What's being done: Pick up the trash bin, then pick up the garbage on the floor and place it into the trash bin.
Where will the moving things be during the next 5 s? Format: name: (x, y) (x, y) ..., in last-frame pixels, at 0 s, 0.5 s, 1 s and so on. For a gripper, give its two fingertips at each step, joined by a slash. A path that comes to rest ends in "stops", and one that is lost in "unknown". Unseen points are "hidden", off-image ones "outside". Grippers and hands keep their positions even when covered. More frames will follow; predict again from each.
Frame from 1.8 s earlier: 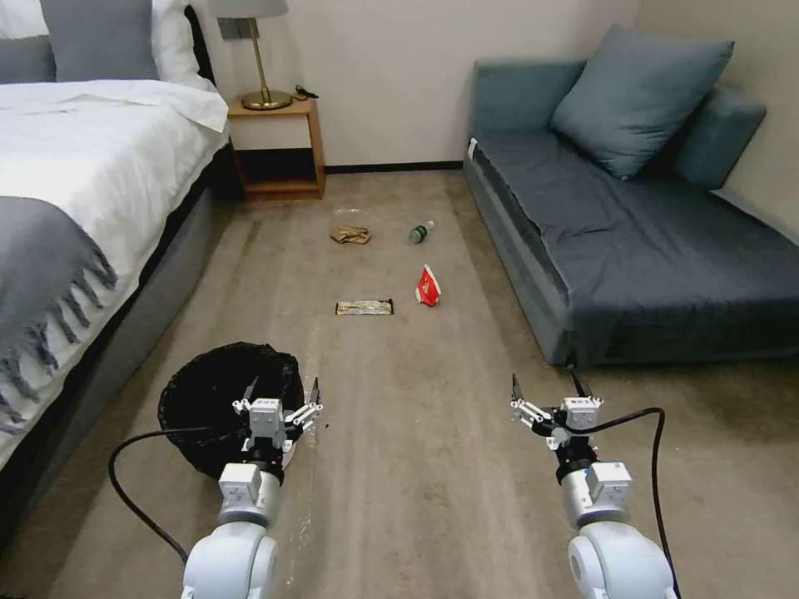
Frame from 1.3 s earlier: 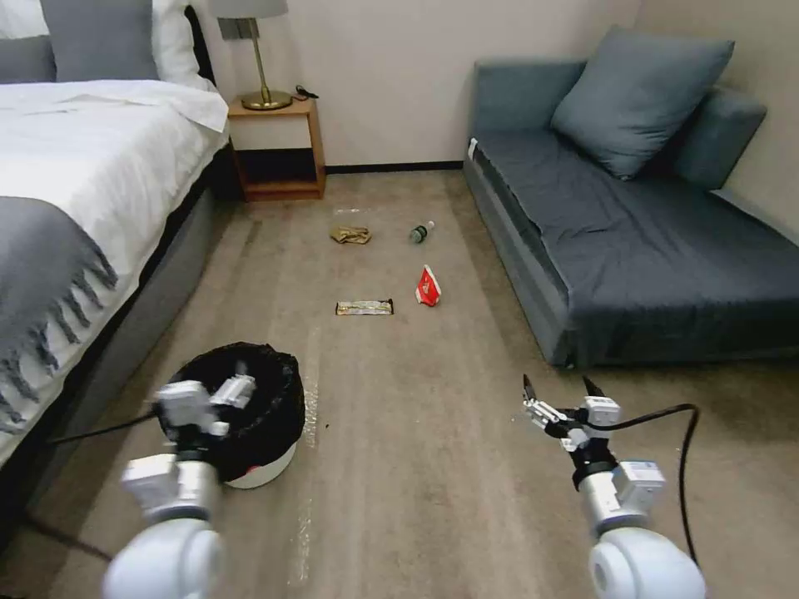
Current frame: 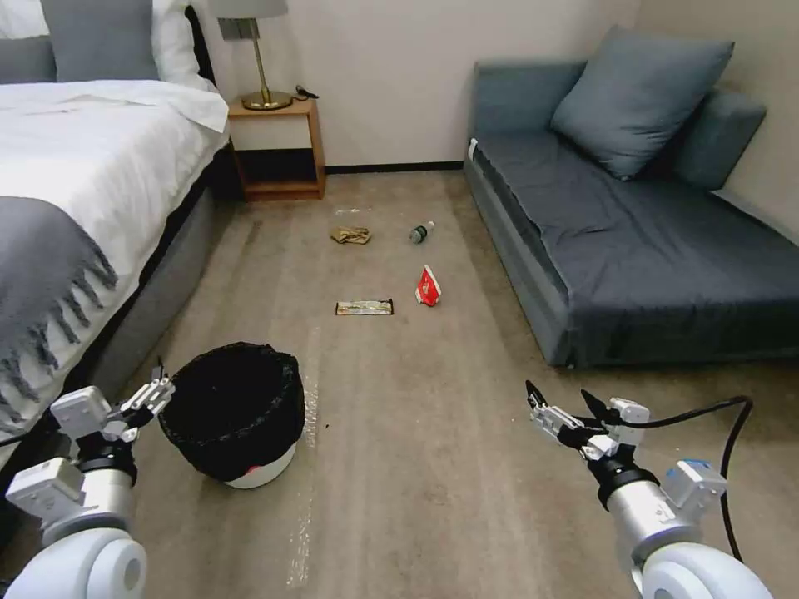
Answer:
trash bin with black liner: (232, 414) (232, 414) (232, 414) (232, 414) (232, 414) (229, 417) (227, 418) (218, 417) (199, 410) (190, 413) (192, 415)
robot's left gripper: (88, 388)/(159, 361) (125, 417)/(178, 382) (143, 435)/(190, 398) (140, 445)/(185, 409) (150, 458)/(192, 423) (164, 458)/(194, 432) (173, 446)/(181, 440) (146, 428)/(147, 427) (106, 412)/(108, 411) (112, 426)/(114, 425) (117, 426)/(119, 425)
robot's right gripper: (585, 393)/(530, 384) (584, 396)/(530, 386) (591, 398)/(537, 388) (585, 400)/(531, 389) (584, 404)/(531, 392) (574, 406)/(522, 395) (571, 407)/(519, 396) (565, 405)/(516, 394) (556, 401)/(508, 391) stops

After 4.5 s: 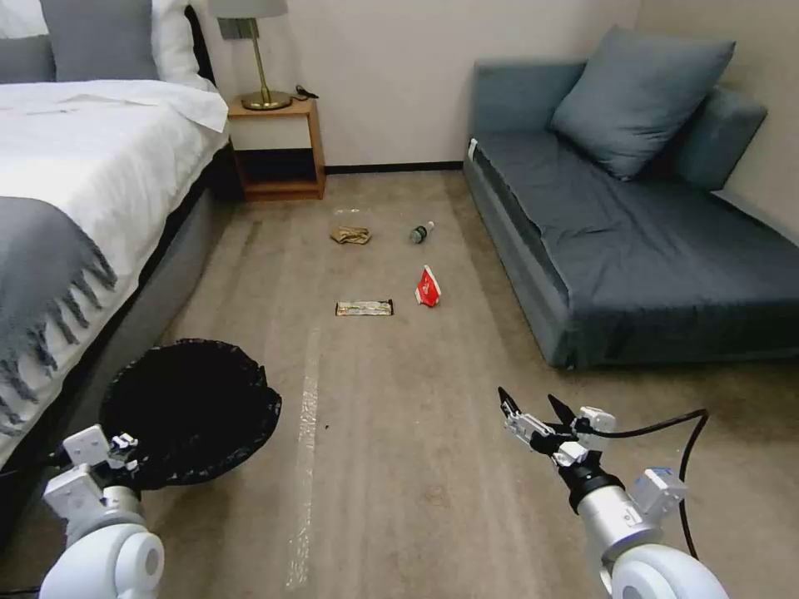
silver and yellow snack wrapper: (365, 307) (362, 316) (361, 328) (360, 343) (357, 361) (357, 380) (354, 405) (351, 434) (349, 463) (347, 486) (347, 495)
crushed red paper cup: (428, 287) (427, 296) (428, 306) (430, 321) (431, 336) (434, 355) (436, 377) (439, 403) (442, 430) (444, 451) (446, 459)
crumpled brown paper: (351, 235) (348, 241) (347, 248) (346, 258) (343, 268) (342, 280) (340, 294) (338, 310) (335, 326) (333, 339) (333, 344)
robot's right gripper: (551, 398)/(502, 391) (553, 403)/(505, 395) (551, 407)/(502, 400) (548, 413)/(498, 406) (549, 417)/(499, 410) (550, 418)/(500, 411) (549, 418)/(499, 411) (549, 422)/(499, 415) (546, 424)/(496, 418) (540, 424)/(490, 418) (514, 391)/(467, 403)

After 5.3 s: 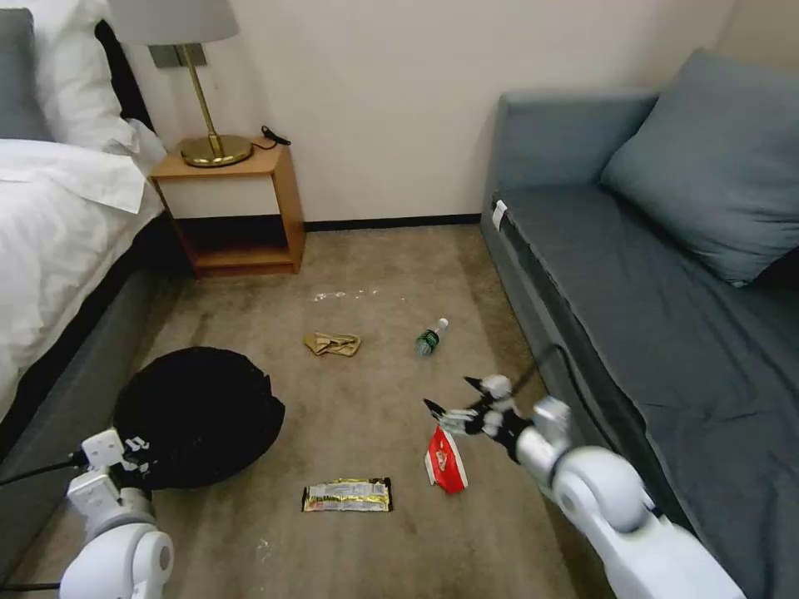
trash bin with black liner: (197, 418) (191, 428) (191, 426) (191, 429) (192, 436) (191, 442) (190, 446) (193, 449) (201, 443) (216, 427) (220, 429)
silver and yellow snack wrapper: (347, 495) (347, 495) (347, 495) (348, 493) (349, 487) (351, 483) (351, 477) (335, 437) (274, 382) (171, 371) (210, 396)
robot's left gripper: (124, 429)/(126, 428) (114, 436)/(116, 435) (110, 436)/(112, 435) (111, 446)/(113, 445) (111, 452)/(113, 451) (109, 455)/(111, 454) (109, 462)/(111, 460) (110, 466)/(112, 465) (123, 458)/(125, 457) (147, 435)/(149, 435) (148, 438)/(150, 437)
robot's right gripper: (464, 377)/(424, 398) (393, 374)/(362, 399) (378, 441)/(352, 473) (376, 476)/(350, 511) (381, 474)/(357, 504) (378, 482)/(366, 498) (368, 490)/(368, 490) (361, 459)/(361, 459) (306, 390)/(305, 391) (194, 402)/(194, 402) (233, 420)/(233, 420)

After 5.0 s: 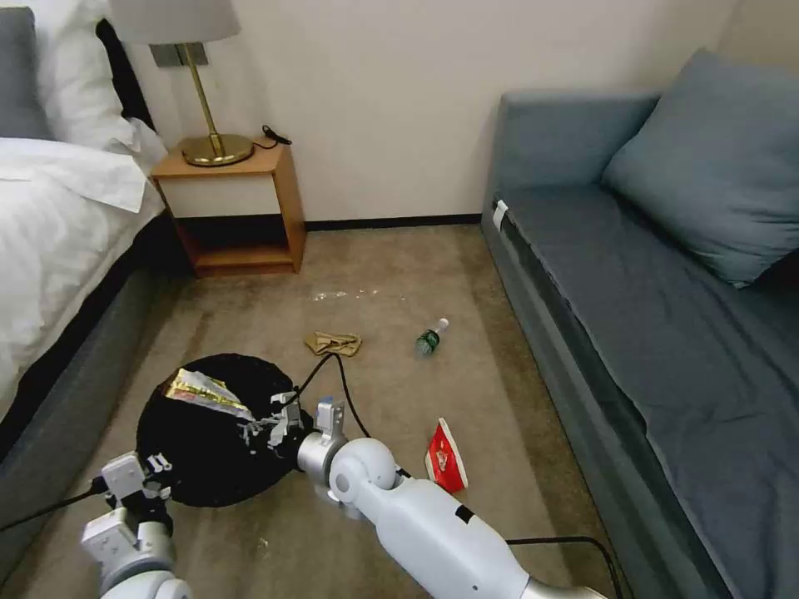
trash bin with black liner: (220, 429) (218, 434) (216, 438) (213, 442) (204, 442) (207, 441) (208, 444) (209, 447) (212, 448) stops
silver and yellow snack wrapper: (210, 396) (217, 409) (225, 422) (230, 438) (223, 436) (226, 435) (225, 439) (225, 442) (228, 444) (231, 441) (230, 435)
crushed red paper cup: (446, 459) (446, 459) (446, 459) (446, 459) (446, 459) (445, 458) (441, 454) (429, 444) (353, 417) (257, 416) (219, 443)
robot's left gripper: (148, 438)/(150, 437) (151, 444)/(153, 443) (145, 449)/(147, 448) (139, 453)/(141, 452) (123, 453)/(125, 452) (129, 449)/(131, 449) (128, 454)/(130, 454) (129, 454)/(131, 453) (135, 455)/(137, 454) (141, 456)/(143, 455) (142, 450)/(144, 449)
robot's right gripper: (233, 420)/(233, 420) (234, 423)/(213, 432) (265, 429)/(220, 450) (336, 410)/(297, 437) (453, 412)/(416, 426) (459, 437)/(424, 449) (449, 442)/(433, 448) (416, 428)/(416, 429) (352, 388)/(351, 388) (242, 395)/(241, 395) (215, 424)/(208, 428)

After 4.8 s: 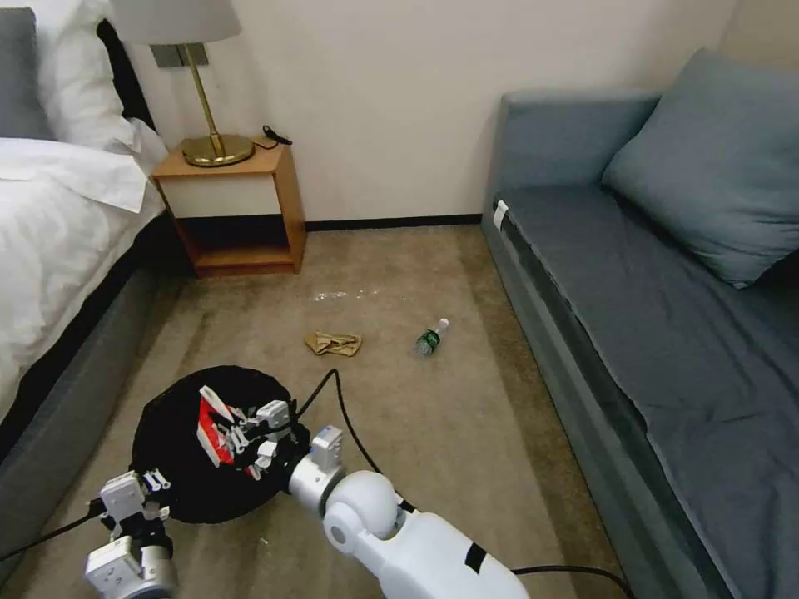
trash bin with black liner: (217, 444) (214, 446) (210, 448) (206, 451) (202, 453) stops
silver and yellow snack wrapper: (231, 437) (228, 433) (223, 431) (216, 432) (211, 433) stops
crushed red paper cup: (226, 433) (210, 459) (197, 475) (191, 478) (186, 480) stops
crumpled brown paper: (333, 344) (333, 344) (333, 344) (333, 344) (333, 344) (331, 357) (331, 368) (329, 382) (326, 397) (322, 413) (319, 433)
robot's left gripper: (142, 451)/(144, 450) (139, 451)/(142, 450) (133, 456)/(135, 456) (123, 460)/(126, 459) (123, 463)/(125, 462) stops
robot's right gripper: (214, 416)/(214, 416) (230, 416)/(208, 429) (307, 393)/(262, 420) (409, 389)/(370, 403) (423, 390)/(385, 401) (422, 391)/(384, 402) (425, 394)/(387, 405) (424, 397)/(386, 409) stops

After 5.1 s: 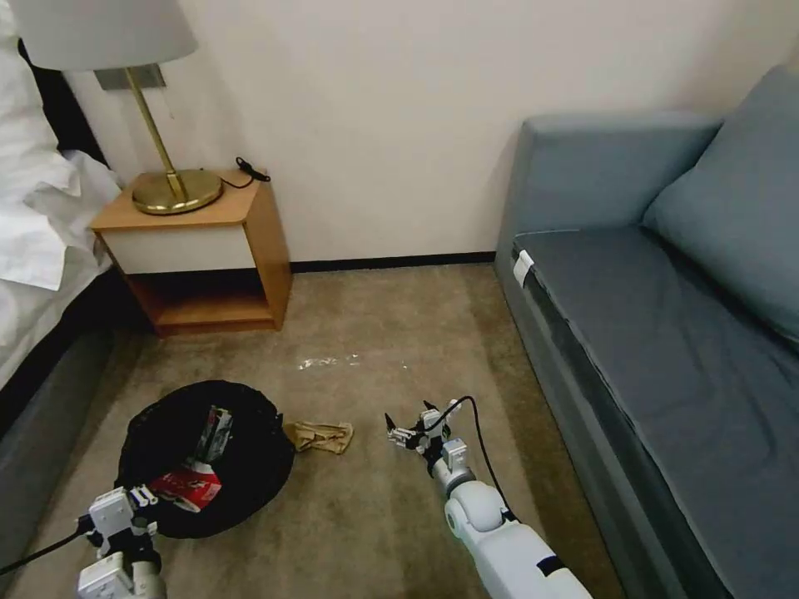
trash bin with black liner: (205, 458) (201, 460) (196, 457) (189, 452) (186, 454) (186, 458) (185, 460) (185, 464) (184, 467) (188, 464) (191, 461)
silver and yellow snack wrapper: (213, 438) (210, 439) (205, 436) (199, 432) (195, 434) (195, 437) (195, 438) (194, 442) (193, 445) (196, 441) (200, 438)
crushed red paper cup: (187, 485) (184, 486) (180, 484) (176, 479) (173, 482) (173, 485) (174, 488) (173, 491) (170, 495) (173, 491) (176, 488)
crumpled brown paper: (318, 437) (317, 457) (313, 471) (309, 481) (308, 483) (309, 483) (308, 486) (307, 483) (304, 448) (262, 417) (220, 387)
robot's left gripper: (127, 467)/(130, 466) (127, 466)/(129, 465) (117, 464)/(119, 463) (109, 466)/(111, 465) (103, 475)/(105, 473) (105, 476)/(107, 475) (105, 478)/(107, 477) (103, 481)/(105, 480) (100, 487)/(103, 486) (103, 478)/(105, 477) (109, 478)/(112, 476)
robot's right gripper: (424, 403)/(386, 415) (418, 403)/(380, 417) (389, 408)/(353, 430) (341, 431)/(311, 467) (320, 450)/(297, 492) (329, 456)/(308, 497) (332, 470)/(317, 501) (325, 481)/(321, 490) (333, 445)/(332, 446) (317, 368)/(317, 368) (242, 401)/(241, 401)

